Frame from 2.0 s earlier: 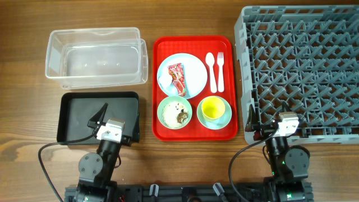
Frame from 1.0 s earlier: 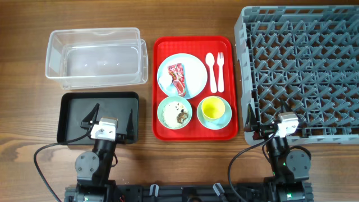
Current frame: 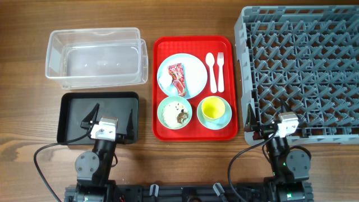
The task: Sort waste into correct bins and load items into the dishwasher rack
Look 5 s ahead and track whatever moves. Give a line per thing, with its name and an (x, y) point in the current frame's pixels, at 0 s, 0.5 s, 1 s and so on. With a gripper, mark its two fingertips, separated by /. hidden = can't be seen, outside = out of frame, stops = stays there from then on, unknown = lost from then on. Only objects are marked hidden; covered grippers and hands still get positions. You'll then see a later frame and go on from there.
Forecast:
robot's left gripper: (100, 105)/(131, 110) (100, 105)/(131, 110) (108, 105)/(138, 113) (118, 104)/(144, 117) (108, 79)/(138, 83) (128, 97)/(154, 97) (168, 106)/(197, 111) (193, 99)/(213, 104) (198, 101)/(210, 104) (202, 103)/(209, 104) (206, 106)/(206, 106)
robot's right gripper: (249, 105)/(280, 101) (249, 105)/(280, 101) (250, 104)/(275, 103) (238, 115)/(256, 106) (242, 104)/(267, 98) (237, 105)/(262, 103) (247, 109)/(274, 115) stops

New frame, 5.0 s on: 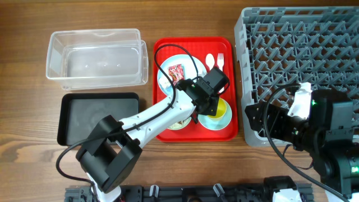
yellow cup: (215, 108) (205, 91) (201, 88) (200, 87) (205, 91) (208, 95) (208, 95) (223, 99) (252, 100) (280, 101) (302, 102)
robot's left gripper: (206, 106)/(206, 106) (191, 88)/(191, 88) (175, 83)/(175, 83) (191, 90)/(191, 90) (200, 97)/(200, 97) (201, 94)/(201, 94) (200, 94)/(200, 93) (185, 89)/(192, 81) (180, 96)/(191, 86) stops
robot's right gripper: (247, 109)/(273, 118) (247, 109)/(273, 118) (236, 110)/(259, 114) (226, 115)/(241, 104) (222, 111)/(232, 98) (216, 111)/(220, 98) (209, 110)/(214, 99) (230, 112)/(244, 109) (281, 103)/(301, 113) (301, 99)/(318, 112) (299, 96)/(316, 108)

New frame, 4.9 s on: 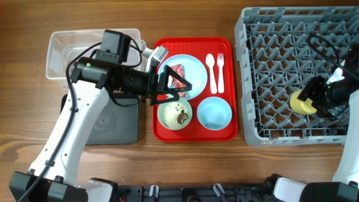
yellow cup: (303, 102) (300, 102) (297, 107) stops
robot's left gripper: (179, 97)/(190, 88) (179, 98)/(190, 89) (178, 98)/(190, 89) (168, 106)/(191, 104) (155, 103)/(178, 101) (145, 104)/(157, 102) (151, 108)/(161, 107) (154, 118)/(160, 117) (155, 112)/(162, 111) (158, 114)/(163, 113) (160, 116)/(160, 116)
robot's right gripper: (299, 98)/(316, 110) (296, 97)/(313, 108) (285, 92)/(307, 107) (273, 107)/(301, 108) (262, 109)/(286, 112) (260, 106)/(284, 110) stops

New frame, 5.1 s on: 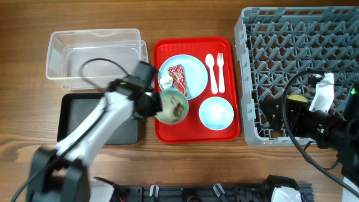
green bowl: (171, 107) (140, 102) (149, 109) (126, 112) (146, 107) (158, 108) (165, 114) (171, 119) (171, 119) (168, 118) (155, 115)
brown food scrap: (178, 110) (149, 104) (157, 114) (134, 116) (154, 111) (166, 113) (172, 120) (177, 126) hidden hidden hidden
white rice: (170, 108) (140, 103) (148, 111) (125, 115) (145, 109) (157, 110) (164, 116) (169, 121) (169, 121) (167, 120) (154, 117)
robot's left gripper: (155, 111)/(155, 111) (126, 109)/(126, 109) (135, 118)/(135, 118) (103, 124)/(103, 124) (116, 108)/(116, 108) (153, 118)/(153, 118) (146, 121)/(161, 120) (165, 113)/(179, 115) (180, 120)/(190, 123) (185, 124)/(188, 125) (183, 125)/(183, 125)

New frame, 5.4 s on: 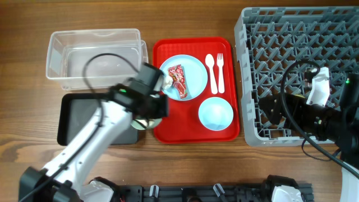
green bowl: (145, 112) (131, 112) (122, 107) (125, 106) (132, 109) (139, 113) (162, 121) (172, 120) stops
white rice: (144, 114) (125, 125) (117, 129) (118, 126) (117, 125) (116, 123) stops
robot's left gripper: (162, 110)/(163, 110) (129, 101)/(129, 101) (122, 98)/(122, 98) (121, 97)/(121, 97) (124, 103)/(124, 103) (133, 103)/(133, 103) (177, 121)/(178, 121) (177, 120)/(190, 122) (183, 93)/(202, 97) (162, 77)/(179, 77) (161, 82)/(174, 83)

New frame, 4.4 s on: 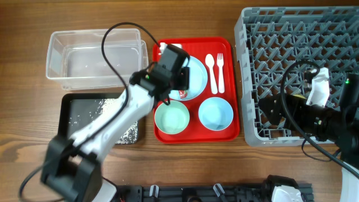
red snack wrapper: (178, 81) (178, 81) (182, 81) (182, 81) (182, 81) (182, 81) (182, 81) (183, 79) (144, 62) (114, 49) hidden
robot's left gripper: (167, 75)/(185, 76) (162, 81)/(174, 82) (168, 84)/(168, 84) (143, 48)/(143, 48) (121, 53)/(140, 48) (178, 68)/(195, 70) (176, 77)/(190, 78) (182, 79)/(182, 79) (146, 44)/(146, 44) (93, 55)/(118, 43) (109, 50)/(141, 42)

